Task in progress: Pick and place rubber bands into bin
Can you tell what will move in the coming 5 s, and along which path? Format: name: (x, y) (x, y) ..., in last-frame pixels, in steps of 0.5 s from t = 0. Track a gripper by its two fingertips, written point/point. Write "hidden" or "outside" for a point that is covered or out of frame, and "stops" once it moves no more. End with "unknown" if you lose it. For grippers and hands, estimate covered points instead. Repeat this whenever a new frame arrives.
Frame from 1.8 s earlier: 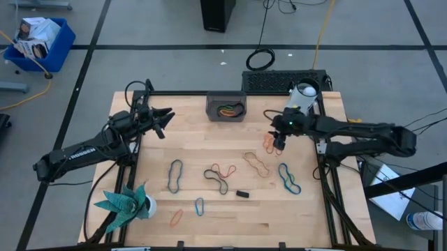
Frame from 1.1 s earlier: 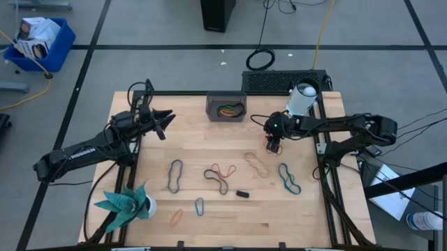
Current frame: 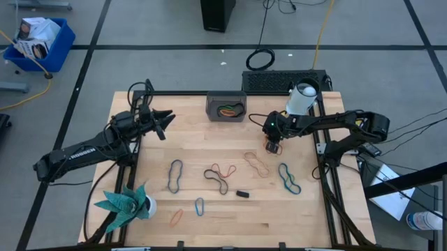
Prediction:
orange rubber band: (267, 142) (267, 137) (266, 120) (261, 99) (241, 93) (230, 103) (229, 112) (233, 109) stops
robot's right gripper: (268, 136)/(268, 136) (267, 135)/(268, 135) (264, 113)/(264, 113) (266, 93)/(266, 93) (240, 85)/(240, 85) (230, 96)/(230, 96) (231, 108)/(231, 108) (236, 104)/(236, 104) stops

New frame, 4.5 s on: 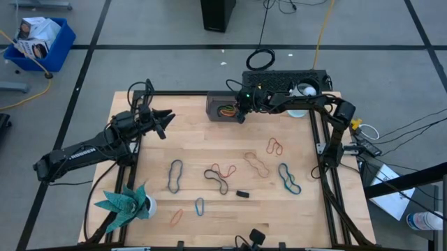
red rubber band: (275, 146) (275, 146) (275, 146) (275, 146) (275, 146) (275, 146) (274, 146) (273, 146) (272, 145) (266, 112) (258, 89)
robot's right gripper: (236, 105)/(236, 104) (235, 105)/(237, 102) (249, 100)/(251, 95) (269, 116)/(271, 111) (275, 141)/(276, 137) (276, 146)/(278, 142) (279, 144)/(279, 142) (279, 142)/(279, 142) (273, 137)/(273, 137) (264, 108)/(264, 108) (263, 76)/(263, 76)

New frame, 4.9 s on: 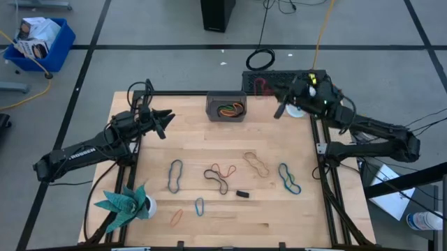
red rubber band: (263, 88) (244, 92) (229, 99) (225, 110) stops
robot's right gripper: (266, 81)/(266, 81) (244, 73)/(244, 73) (230, 93)/(230, 93) (230, 103)/(230, 103) (232, 105)/(232, 105) (232, 105)/(232, 104) (231, 105)/(232, 101) (237, 102)/(239, 97) (251, 127)/(251, 123) (248, 142)/(248, 138) (252, 147)/(253, 140)

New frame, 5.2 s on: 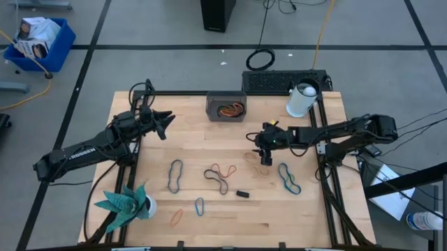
tan rubber band: (256, 165) (256, 165) (256, 165) (256, 164) (253, 158) (251, 139) (254, 115) (240, 99) (230, 98) (228, 103) (227, 107)
robot's right gripper: (252, 149)/(253, 141) (252, 150)/(252, 142) (252, 152)/(253, 146) (252, 154)/(252, 151) (251, 152)/(251, 151) (252, 122)/(252, 122) (259, 98)/(259, 98) (240, 82)/(240, 82) (231, 86)/(231, 86) (231, 98)/(231, 97) (231, 98)/(231, 97)

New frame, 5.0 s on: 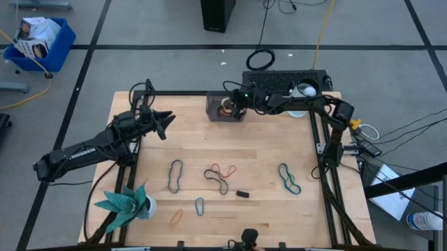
long blue rubber band: (175, 176) (175, 176) (175, 176) (175, 176) (175, 176) (175, 176) (175, 176) (175, 176) (175, 176) (181, 164) (191, 133)
robot's left gripper: (173, 112)/(176, 116) (173, 112)/(176, 116) (171, 106)/(173, 110) (177, 105)/(179, 111) (177, 133)/(178, 140) (177, 148)/(177, 155) (177, 155)/(177, 161) (173, 159)/(173, 165) (175, 163)/(175, 164) (183, 160)/(183, 161) (188, 126)/(188, 126)
robot's right gripper: (231, 98)/(231, 97) (228, 102)/(230, 97) (231, 99)/(235, 92) (253, 114)/(255, 107) (263, 110)/(265, 104) stops

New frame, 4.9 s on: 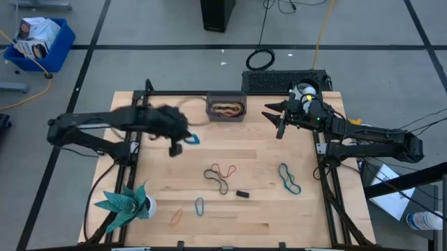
long blue rubber band: (191, 139) (191, 110) (209, 94) (222, 98) (226, 106) (226, 108) stops
robot's left gripper: (191, 134)/(191, 135) (183, 97)/(183, 98) (211, 81)/(211, 81) (225, 86)/(225, 86) (227, 102)/(228, 102) (227, 104)/(228, 105) (226, 103)/(228, 106) (221, 88)/(225, 94) (192, 79)/(196, 86) (181, 90)/(185, 96) (184, 94)/(187, 99)
robot's right gripper: (263, 111)/(265, 105) (263, 111)/(265, 104) (263, 111)/(265, 104) (263, 111)/(265, 104) (263, 112)/(265, 105) (262, 113)/(265, 106) (262, 113)/(265, 106) (263, 113)/(265, 106) (267, 114)/(269, 107) (284, 145)/(286, 139) (284, 158)/(286, 152)

